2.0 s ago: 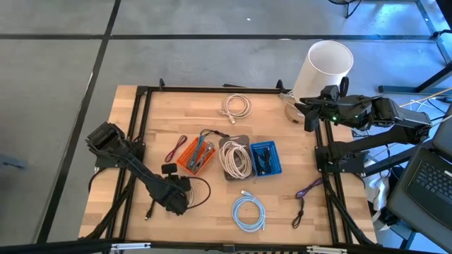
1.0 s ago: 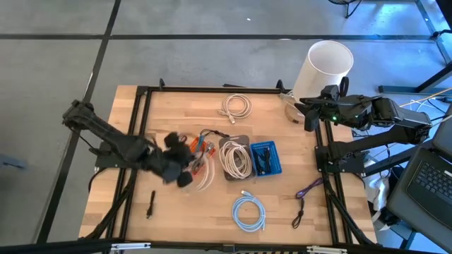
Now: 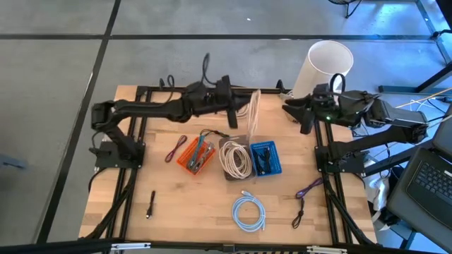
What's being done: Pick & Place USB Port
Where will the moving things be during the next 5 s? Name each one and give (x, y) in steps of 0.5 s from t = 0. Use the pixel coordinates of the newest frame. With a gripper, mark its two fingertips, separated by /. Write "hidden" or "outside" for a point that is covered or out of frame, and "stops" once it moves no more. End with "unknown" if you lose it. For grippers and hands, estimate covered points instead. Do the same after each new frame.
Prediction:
white coiled cable: (253, 114) (255, 105) (257, 99) (258, 100) (274, 96) (263, 138) (249, 159) (241, 159) (235, 160) (238, 158) (242, 156)
robot's left gripper: (255, 97)/(255, 97) (258, 84)/(258, 84) (260, 84)/(260, 84) (260, 86)/(260, 86) (254, 77)/(255, 84) (235, 75)/(237, 83) (232, 92)/(233, 98) stops
robot's right gripper: (282, 107)/(285, 102) (263, 115)/(265, 110) (249, 117)/(251, 111) (246, 112)/(246, 111) (261, 105)/(262, 104) (253, 144)/(253, 143) (244, 164)/(244, 163) (233, 163)/(233, 163) (229, 168)/(230, 167) (228, 164)/(229, 164) (227, 160)/(229, 159)

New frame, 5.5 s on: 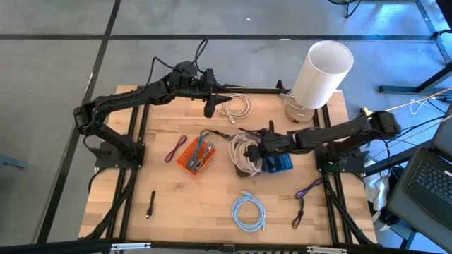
white coiled cable: (245, 155) (246, 155) (246, 155) (246, 155) (246, 155) (246, 155) (244, 155) (239, 155) (234, 154) stops
white coiled cable: (245, 155) (246, 154) (246, 154) (246, 154) (246, 154) (246, 154) (244, 154) (238, 155) (234, 154) stops
gray tray: (246, 155) (247, 154) (247, 154) (247, 154) (247, 154) (247, 154) (245, 154) (240, 154) (236, 155) stops
blue basket: (275, 155) (276, 155) (276, 155) (276, 155) (276, 155) (276, 155) (274, 155) (268, 156) (264, 157) stops
orange basket: (196, 156) (196, 156) (196, 156) (196, 156) (196, 156) (196, 156) (196, 156) (196, 156) (198, 157) (202, 160) (205, 162)
robot's left gripper: (231, 92)/(232, 98) (230, 95)/(230, 101) (185, 115)/(188, 120) (173, 141)/(176, 146) (176, 145)/(179, 150) (176, 144)/(178, 149) (176, 144)/(178, 149) (168, 143)/(170, 148) (178, 147)/(181, 152) (188, 158)/(191, 163) (172, 153)/(175, 158)
robot's right gripper: (243, 155)/(246, 154) (259, 153)/(262, 153) (290, 150)/(295, 149) (305, 148)/(309, 147) (307, 149)/(307, 149) (296, 155)/(296, 155) (288, 158)/(288, 158) (282, 160)/(282, 160) (276, 162)/(276, 162) (274, 161)/(274, 161) (284, 160)/(284, 160)

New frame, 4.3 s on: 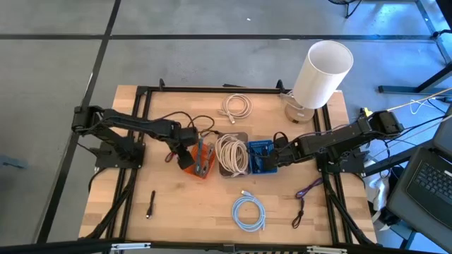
purple cable: (309, 188) (309, 188) (309, 188) hidden hidden hidden hidden hidden hidden hidden (294, 179)
robot's left gripper: (185, 155)/(187, 159) (185, 158)/(187, 163) (174, 144)/(177, 149) (187, 121)/(191, 124) (188, 113)/(192, 117) (191, 107)/(195, 110) (199, 108)/(202, 111) stops
robot's right gripper: (275, 161)/(275, 161) (277, 161)/(277, 161) (293, 167)/(293, 167) (299, 191)/(299, 191) (299, 185)/(299, 185) (311, 189)/(311, 189) (313, 198)/(313, 198) (311, 196)/(309, 191) (313, 191)/(310, 183) (307, 187)/(307, 186) (302, 186)/(302, 185)

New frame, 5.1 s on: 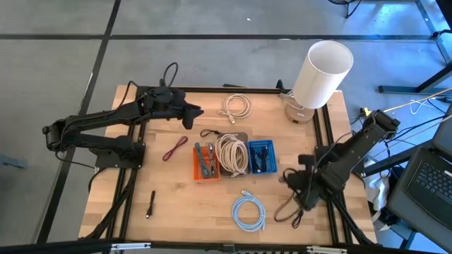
purple cable: (294, 179) (261, 140) (235, 115) (234, 115) (237, 111) (238, 111) (237, 110) (236, 110) (226, 105) (212, 98) (197, 92)
robot's left gripper: (201, 109)/(204, 112) (208, 103)/(209, 107) (208, 94)/(207, 99) (234, 99)/(232, 105) (234, 105)/(230, 110) (237, 100)/(234, 108) (238, 100)/(235, 108) (238, 97)/(235, 106) (236, 105)/(236, 105) (236, 104)/(236, 104) (210, 98)/(210, 98)
robot's right gripper: (297, 181)/(297, 180) (260, 141)/(261, 141) (234, 118)/(234, 118) (233, 116)/(233, 115) (236, 113)/(236, 113) (237, 111)/(237, 110) (236, 109)/(237, 108) (232, 111)/(232, 110) (232, 112)/(232, 111) (243, 105)/(245, 99) (280, 105)/(286, 96)

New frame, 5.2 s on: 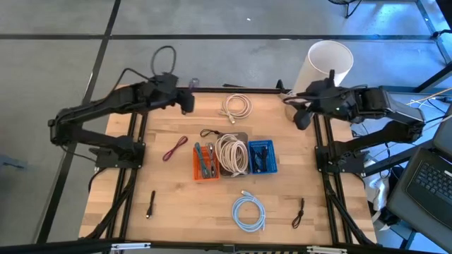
purple cable: (191, 89) (205, 125) (210, 151) (206, 158) stops
black USB cable: (213, 133) (213, 133) (213, 133) (213, 133) (213, 133) (213, 133) (213, 133) (213, 133) (213, 133) (213, 131) (213, 120)
robot's left gripper: (190, 92)/(190, 92) (207, 127)/(207, 127) (210, 150)/(210, 150) (201, 158)/(201, 158) (202, 150)/(202, 150) (200, 150)/(207, 150) (200, 130)/(204, 136) (198, 122)/(199, 128) (202, 128)/(203, 133) (203, 132)/(203, 134) (200, 125)/(200, 125)
robot's right gripper: (290, 102)/(296, 95) (303, 104)/(308, 97) (304, 104)/(310, 97) (305, 104)/(310, 97) (304, 104)/(310, 97) (304, 104)/(310, 97) (303, 103)/(308, 96) (297, 102)/(303, 97) (287, 104)/(293, 99) stops

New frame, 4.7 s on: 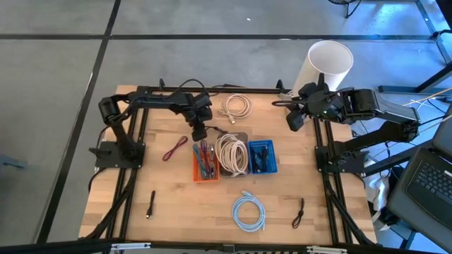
black USB cable: (213, 130) (214, 112) (229, 75) (244, 81) (263, 100) (264, 98) (266, 94) (271, 92) (281, 108) (275, 135) (265, 151)
robot's left gripper: (203, 132)/(203, 132) (201, 118)/(201, 118) (225, 90)/(225, 90) (244, 96)/(244, 96) (268, 105)/(268, 105) (262, 95)/(262, 95) (264, 100)/(264, 100) (265, 102)/(265, 103) (257, 94)/(253, 99) (230, 86)/(231, 92) (228, 93)/(229, 97)
robot's right gripper: (286, 105)/(292, 99) (286, 105)/(292, 99) (278, 99)/(284, 93) (267, 89)/(272, 81) (265, 91)/(269, 84) (267, 93)/(270, 87) (265, 93)/(268, 86) (263, 91)/(263, 91) (290, 94)/(290, 94) (276, 147)/(276, 147) (266, 157)/(266, 157)

